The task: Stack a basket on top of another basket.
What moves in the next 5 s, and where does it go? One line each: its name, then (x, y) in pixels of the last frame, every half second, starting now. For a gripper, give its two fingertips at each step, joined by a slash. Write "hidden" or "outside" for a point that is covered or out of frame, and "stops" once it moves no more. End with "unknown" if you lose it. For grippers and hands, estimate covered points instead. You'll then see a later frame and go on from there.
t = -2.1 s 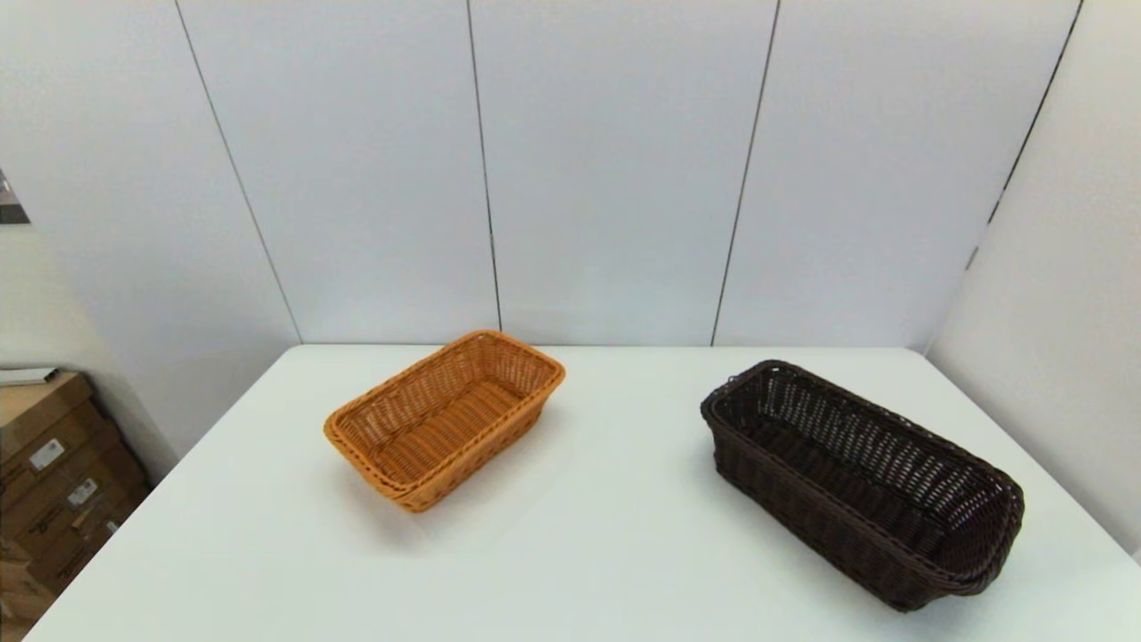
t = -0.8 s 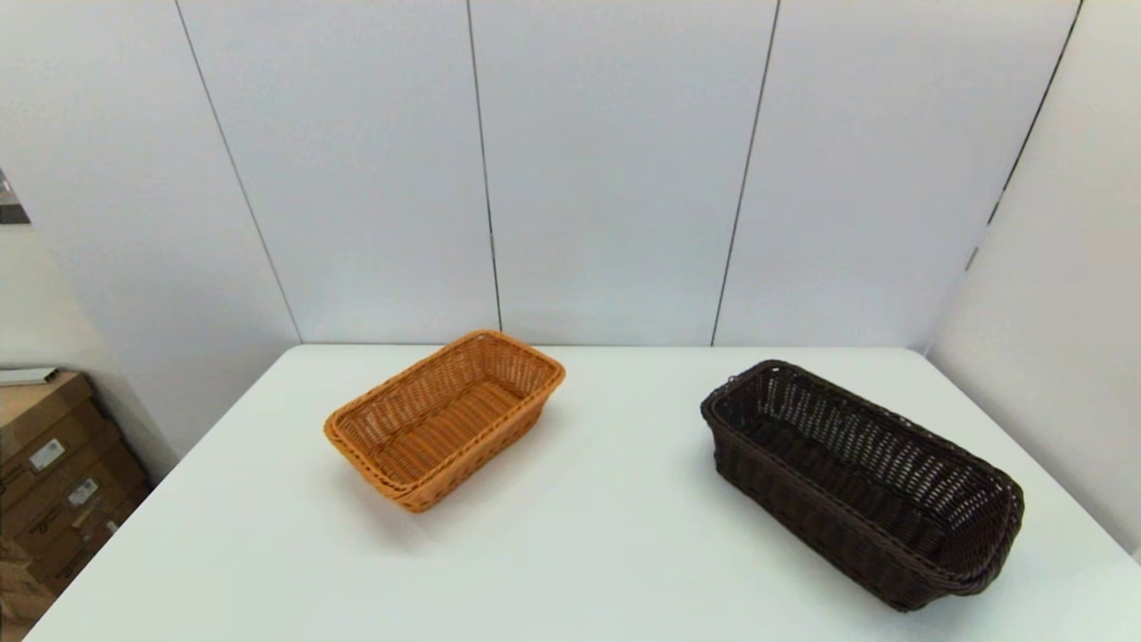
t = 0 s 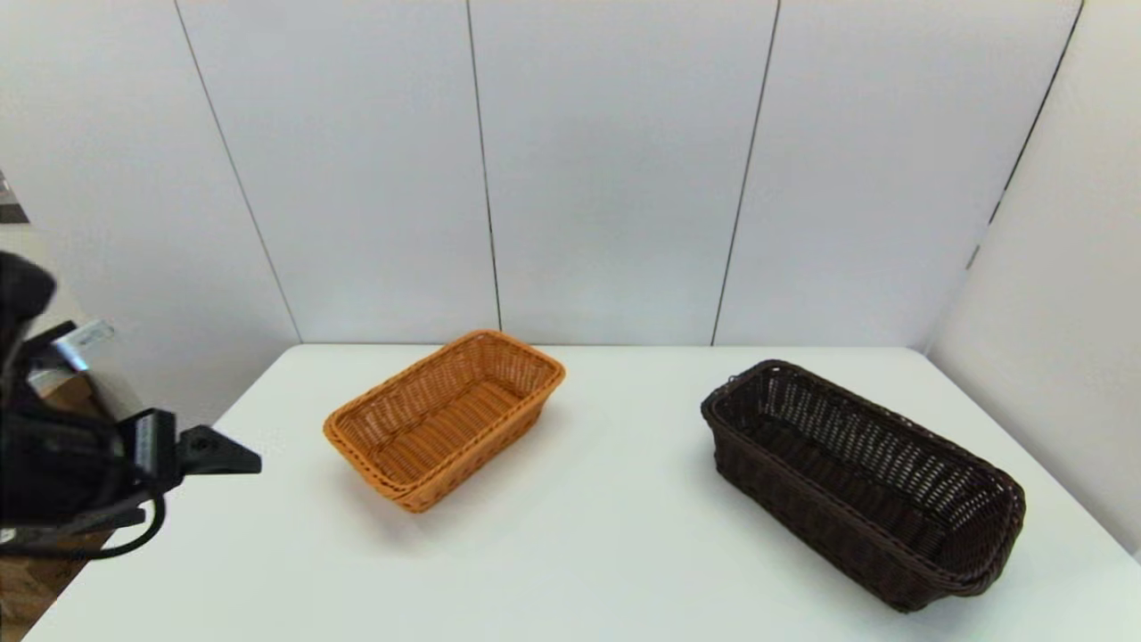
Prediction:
orange wicker basket: (446, 421) (446, 421) (446, 421) (446, 421) (449, 419) (456, 416) (478, 425) (525, 448) (570, 471) (578, 481) (590, 477)
robot's left gripper: (152, 519)/(262, 468) (287, 503)/(373, 444) (339, 490)/(410, 435) (338, 500)/(405, 448) (352, 492)/(395, 459) (371, 479)/(380, 472) (386, 474)/(395, 468) (419, 470)/(428, 465) (461, 484)/(471, 481) (470, 491)/(479, 488) (481, 489)/(490, 486)

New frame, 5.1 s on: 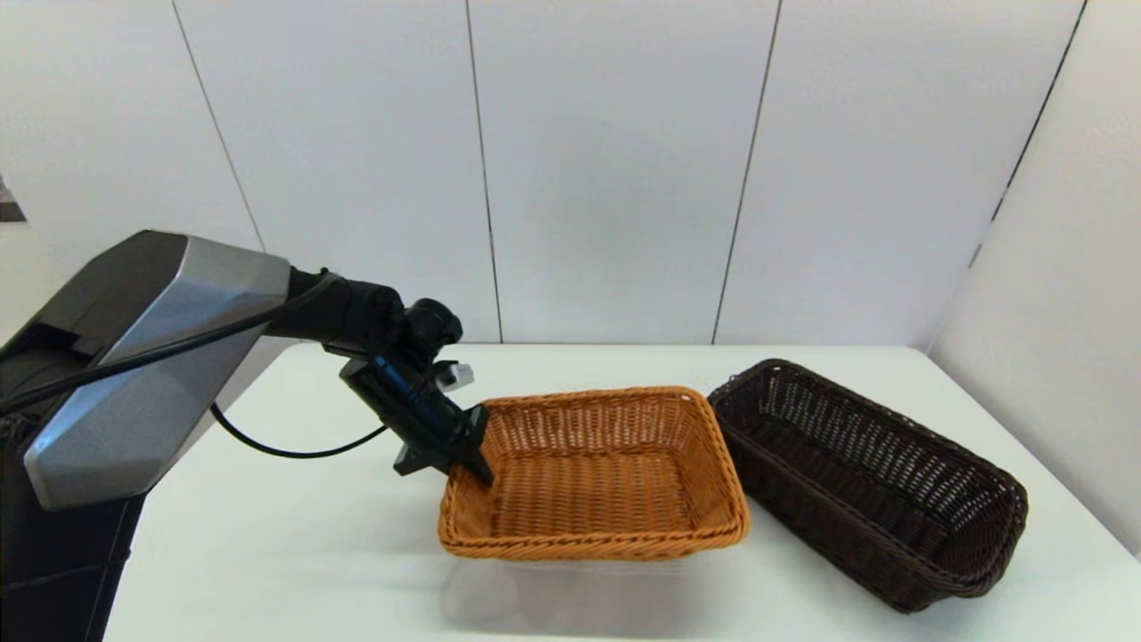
robot's left gripper: (482, 488)/(491, 485) (481, 482)/(490, 479) (472, 479)/(482, 476) (480, 477)/(490, 475) (481, 480)/(493, 477) (459, 476)/(505, 462) (366, 414)/(441, 389) (41, 560)/(157, 551) outside outside outside

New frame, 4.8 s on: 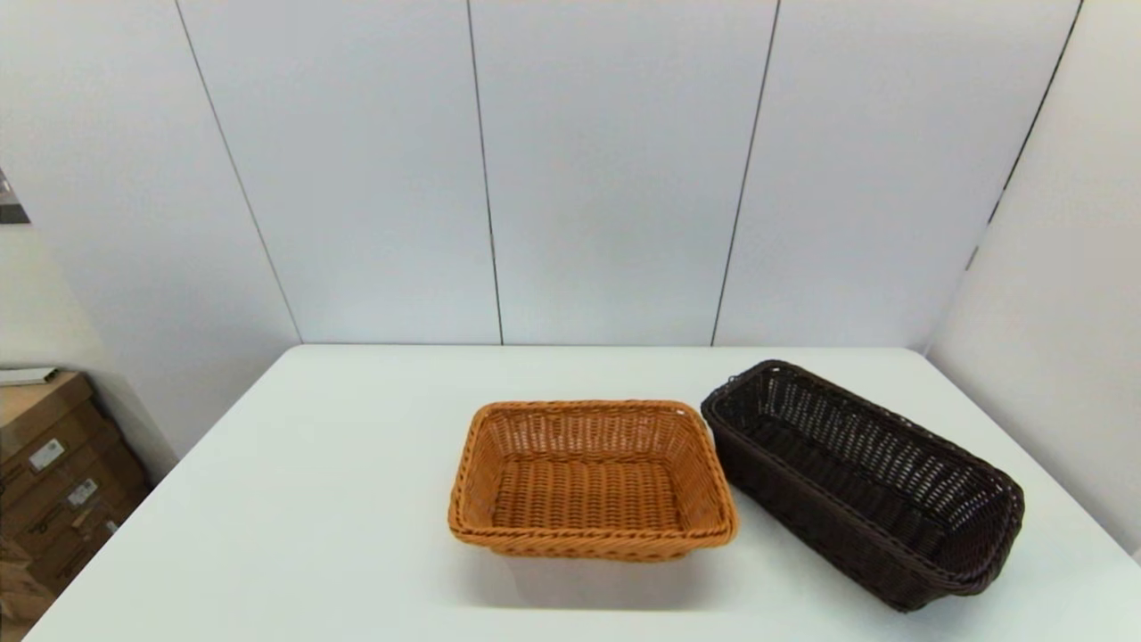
robot's right gripper: outside outside outside outside outside outside outside outside outside (1025, 457)/(1139, 490) (947, 459)/(1056, 509)

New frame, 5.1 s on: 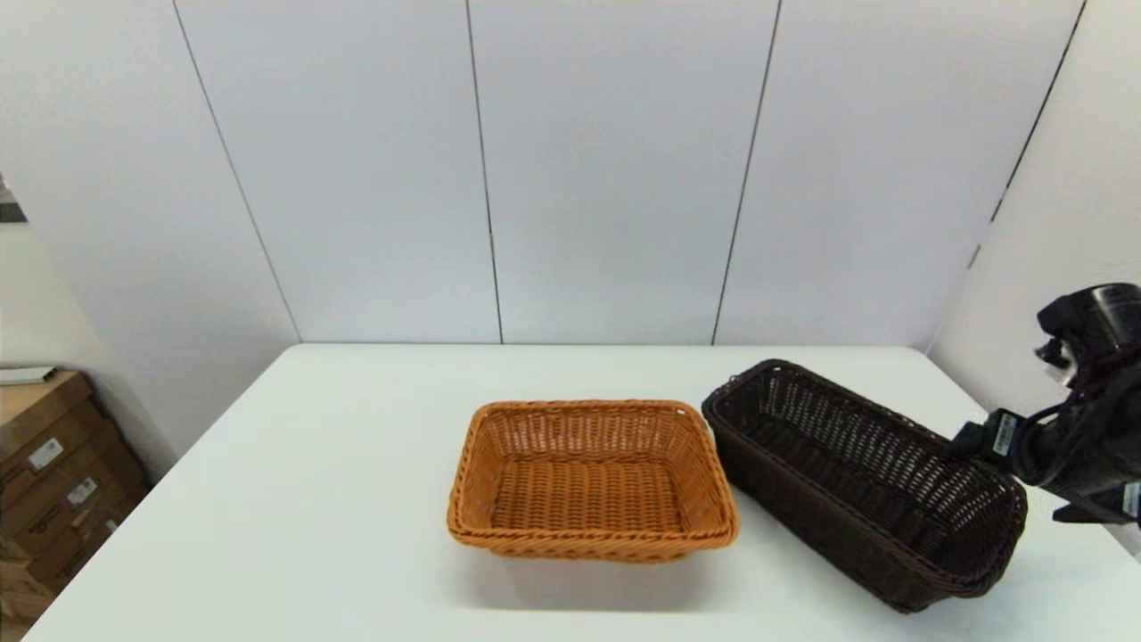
dark brown wicker basket: (861, 483) (861, 483) (861, 483) (863, 483) (866, 461) (874, 419) (856, 350) (707, 338) (592, 399) (588, 432) (581, 422)
robot's right gripper: (944, 468)/(1053, 520) (927, 523)/(1034, 586) (911, 535)/(1014, 603) (904, 543)/(994, 604) (937, 558)/(957, 572) (949, 504)/(967, 519) (941, 406)/(957, 421) (812, 383)/(828, 396) (700, 425)/(718, 432) (703, 442)/(721, 444) (692, 428)/(709, 431)

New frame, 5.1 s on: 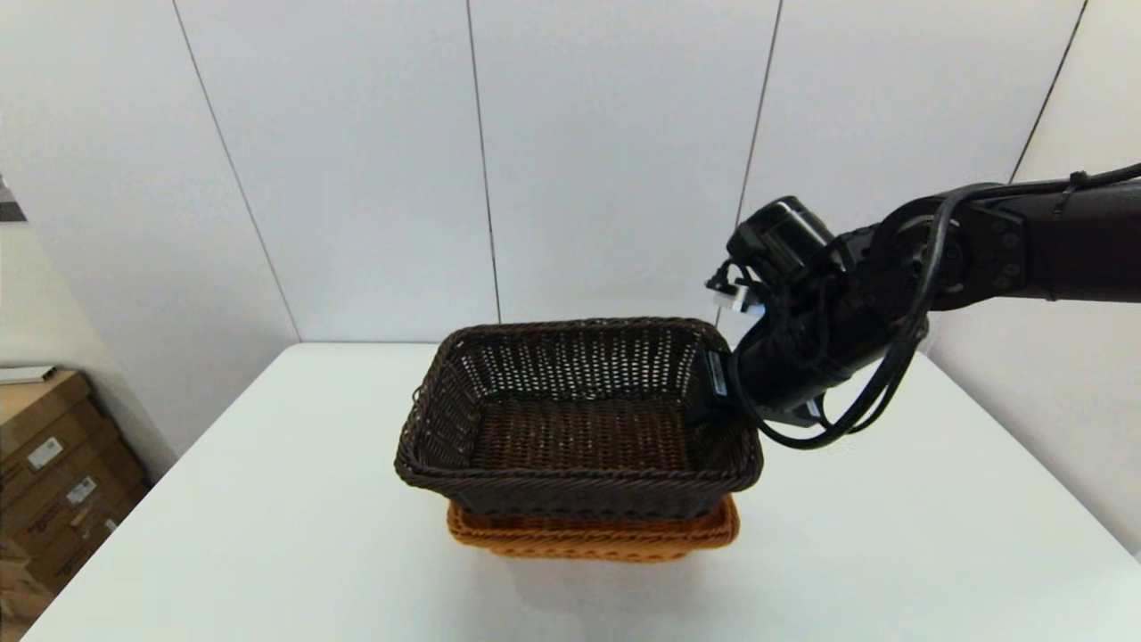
dark brown wicker basket: (579, 421) (578, 431) (580, 433) (583, 433) (584, 439) (585, 443) (585, 447) stops
robot's right gripper: (690, 429)/(707, 432) (684, 438)/(700, 441) (690, 439)/(705, 443) (687, 440)/(702, 443) (686, 449)/(700, 452) (684, 452)/(699, 454) (685, 448)/(699, 451) (676, 443)/(715, 451) (699, 383)/(757, 400) (833, 381)/(920, 397) (1137, 554)/outside

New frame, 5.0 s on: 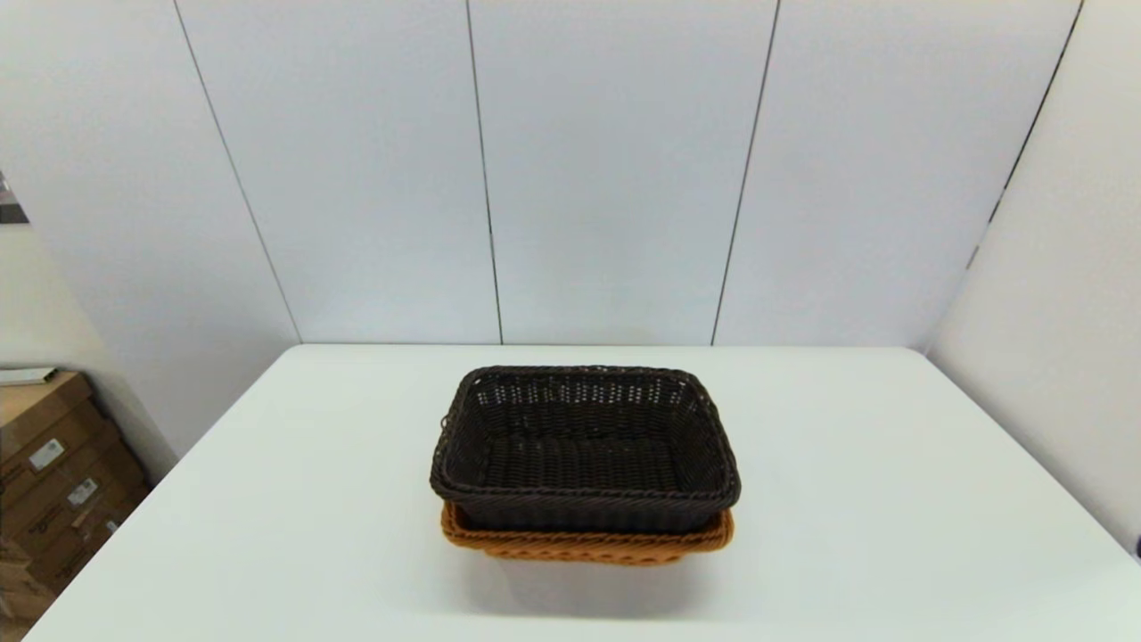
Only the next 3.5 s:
robot's right gripper: (1137, 554)/outside outside outside outside outside outside stops

